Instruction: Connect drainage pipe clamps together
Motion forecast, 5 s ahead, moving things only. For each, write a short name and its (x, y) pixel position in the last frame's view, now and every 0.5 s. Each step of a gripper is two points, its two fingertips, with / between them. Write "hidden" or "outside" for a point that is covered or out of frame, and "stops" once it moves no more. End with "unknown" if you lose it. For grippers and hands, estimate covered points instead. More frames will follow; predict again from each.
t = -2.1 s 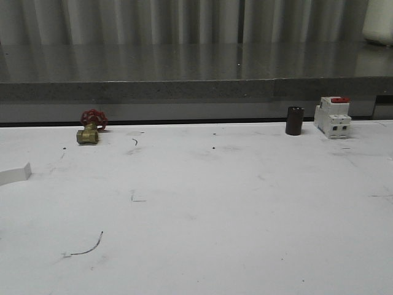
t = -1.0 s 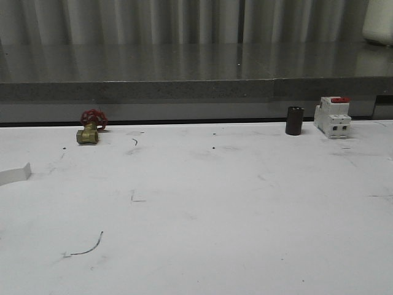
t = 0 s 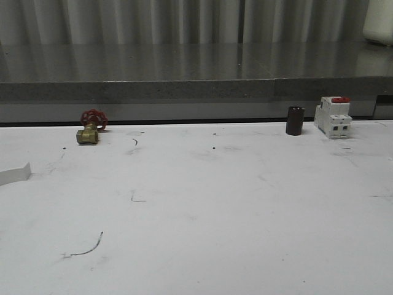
white half-ring pipe clamp: (11, 176) (11, 176) (11, 176) (11, 176) (11, 176) (12, 177) (19, 178) (77, 168) (135, 165) (137, 175) (138, 184)
robot's left gripper: outside outside outside outside outside outside outside (69, 165)/(81, 165) (121, 178)/(133, 176) (119, 190)/(131, 188) (113, 194)/(135, 192)

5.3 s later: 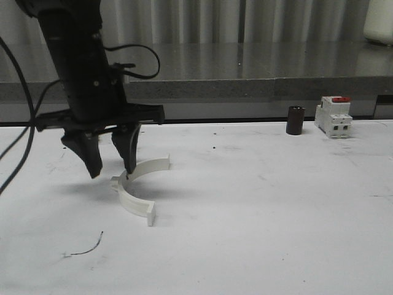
robot's left gripper: (105, 178)/(130, 177) (57, 84)/(67, 85) outside outside outside stops

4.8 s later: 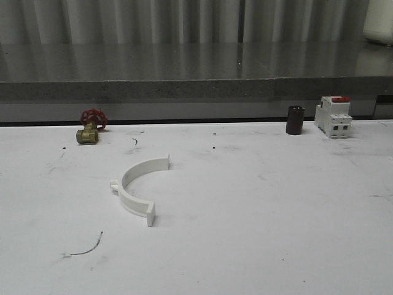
white half-ring pipe clamp: hidden hidden hidden (329, 140) (299, 150) (251, 168) (202, 185) (191, 187) (189, 187) stops
robot's right gripper: outside outside outside outside (277, 138)/(294, 140) (208, 165)/(224, 166) (208, 189)/(223, 190) (204, 189)/(219, 190) stops

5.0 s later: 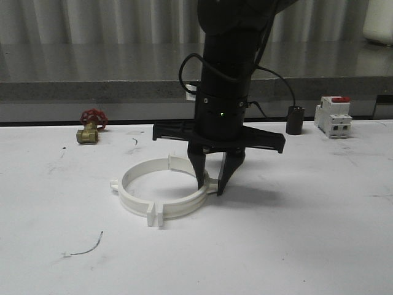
robot's right gripper: (203, 190)/(219, 193) (192, 188)/(221, 194) (200, 134)/(232, 139) (310, 58)/(310, 58) outside outside outside stops

